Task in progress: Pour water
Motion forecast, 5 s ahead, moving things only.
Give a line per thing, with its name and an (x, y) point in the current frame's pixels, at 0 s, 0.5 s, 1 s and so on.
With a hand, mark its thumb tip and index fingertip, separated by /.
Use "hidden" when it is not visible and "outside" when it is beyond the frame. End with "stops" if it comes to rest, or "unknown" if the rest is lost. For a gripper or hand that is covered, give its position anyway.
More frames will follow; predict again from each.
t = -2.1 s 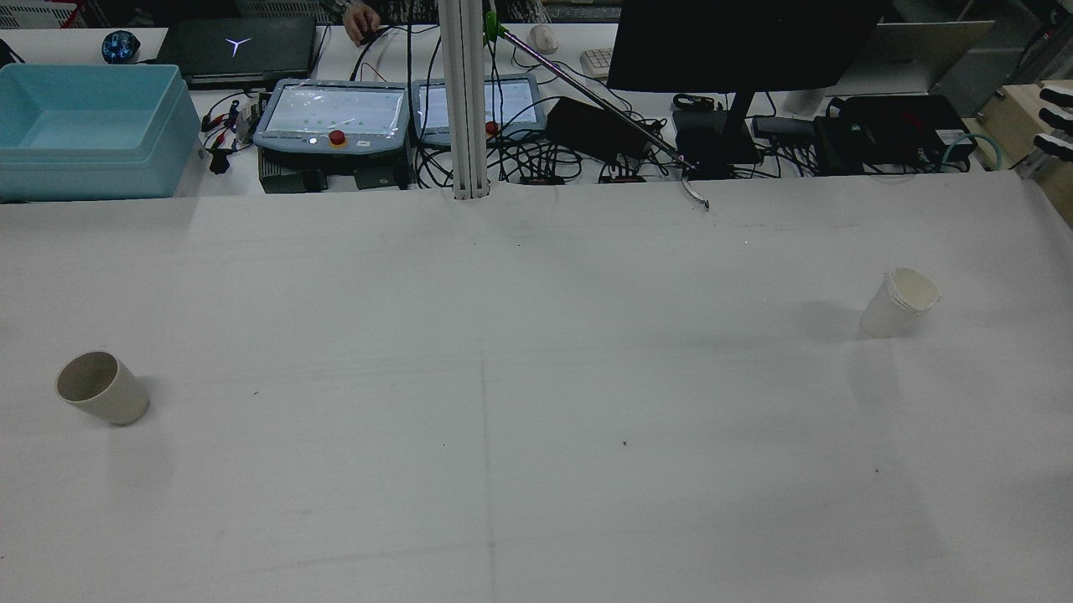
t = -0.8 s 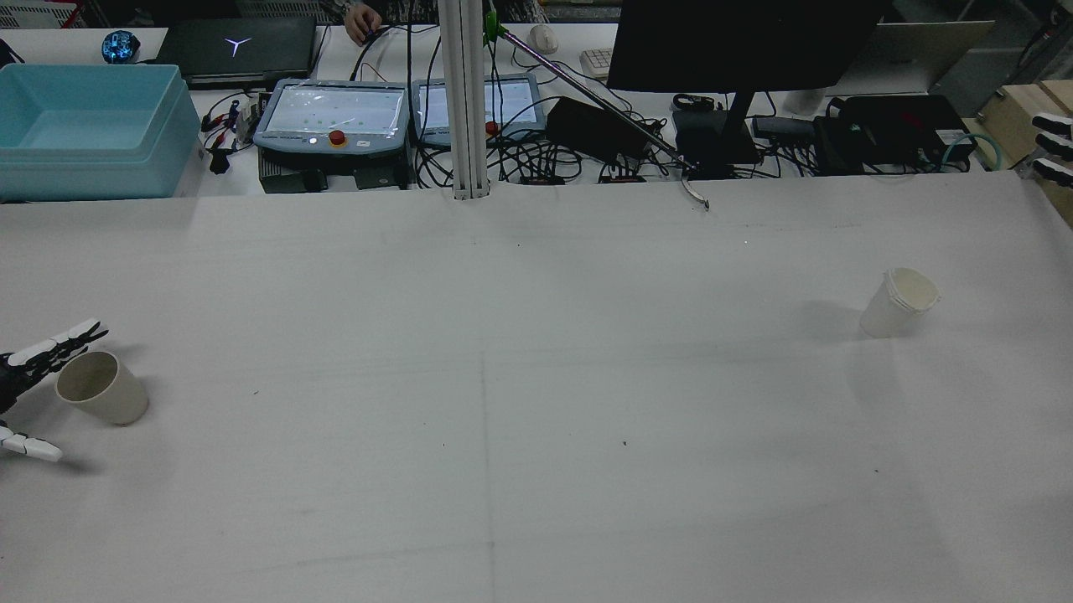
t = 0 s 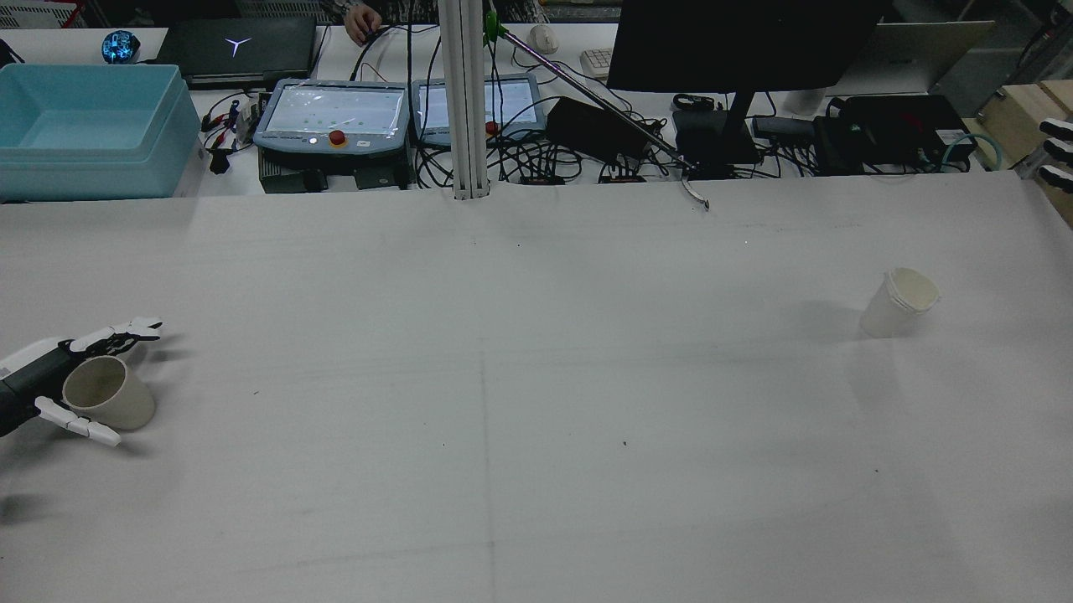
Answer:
beige cup: (109, 394) (124, 399) (122, 375) (78, 311) (42, 282) (25, 279) (15, 278) hidden hidden hidden hidden
left robot hand: (119, 441)/(161, 333) (137, 456)/(163, 378) (155, 417)/(163, 358) (130, 343)/(123, 294) (94, 311)/(83, 262) (71, 307)/(60, 258) (42, 311)/(34, 262) (4, 324)/(3, 275) (0, 322)/(0, 275) outside outside
right robot hand: (1071, 198)/(1040, 126) (1071, 205)/(1053, 131) outside outside outside outside (931, 320)/(923, 269) (908, 324)/(913, 267) (912, 327)/(920, 268) (909, 323)/(918, 267) (907, 319)/(916, 267)

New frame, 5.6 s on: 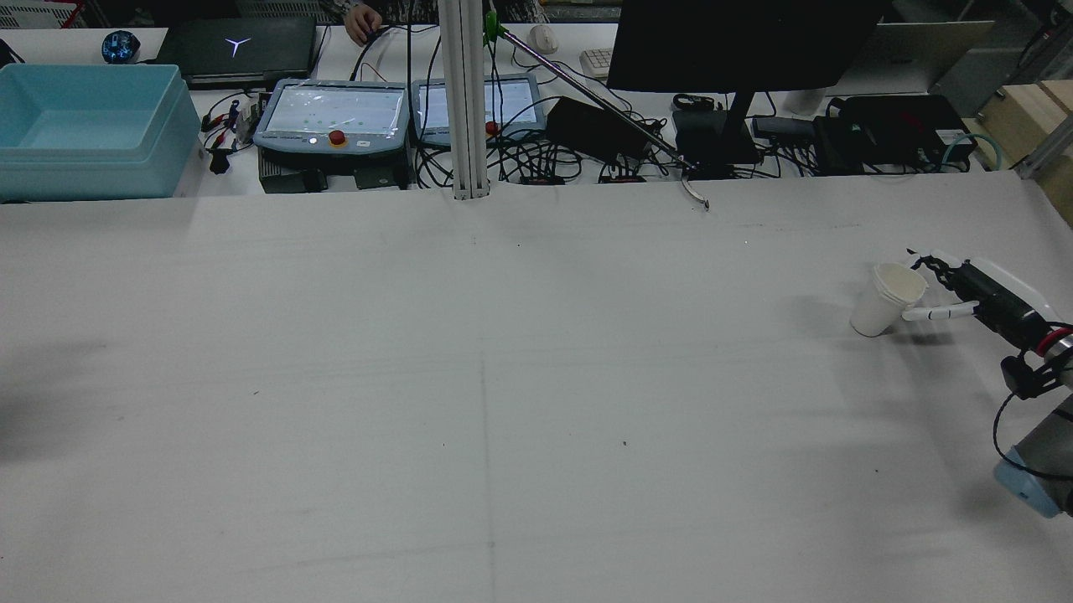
beige cup: hidden hidden hidden hidden hidden (301, 330) (459, 377) (477, 371) (474, 358) (411, 308) (240, 260)
white paper cup: (889, 298) (873, 296) (854, 289) (825, 263) (854, 155) (888, 23) (734, 37) (585, 202) (578, 246) (815, 105) (1001, 79)
left robot hand: outside outside outside outside outside (338, 371)/(344, 323) (485, 420)/(495, 379) (501, 415)/(510, 373) (500, 402)/(510, 359) (444, 353)/(453, 305) (281, 304)/(289, 253)
right robot hand: (904, 315)/(914, 266) (866, 314)/(874, 263) (832, 310)/(837, 258) (813, 295)/(806, 242) (835, 195)/(818, 143) (859, 71)/(833, 19) (726, 90)/(706, 13) (589, 250)/(558, 169) (586, 291)/(550, 211) (803, 164)/(769, 95) (974, 135)/(949, 86)

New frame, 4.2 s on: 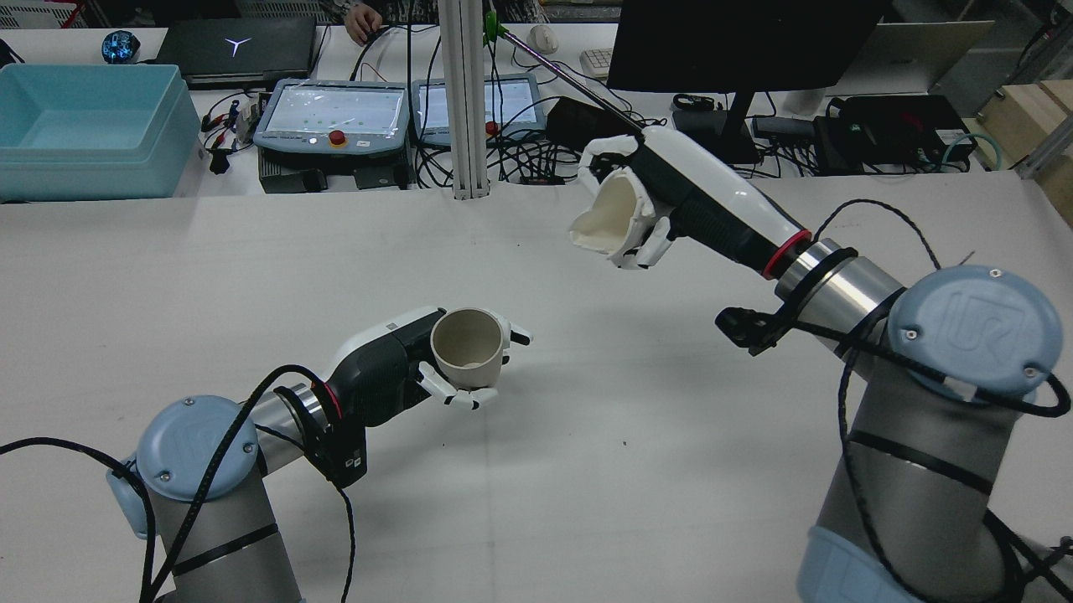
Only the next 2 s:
beige cup: (469, 347) (353, 281) (149, 243) (37, 288) (11, 346)
white paper cup: (614, 214) (947, 47) (1044, 106) (1053, 170) (1052, 204)
left robot hand: (496, 392)/(506, 348) (390, 326)/(399, 275) (194, 286)/(201, 235) (79, 324)/(82, 273) (24, 372)/(25, 322)
right robot hand: (619, 263)/(585, 176) (924, 110)/(890, 53) (1014, 154)/(996, 112) (1040, 201)/(1021, 166) (1049, 226)/(1019, 186)

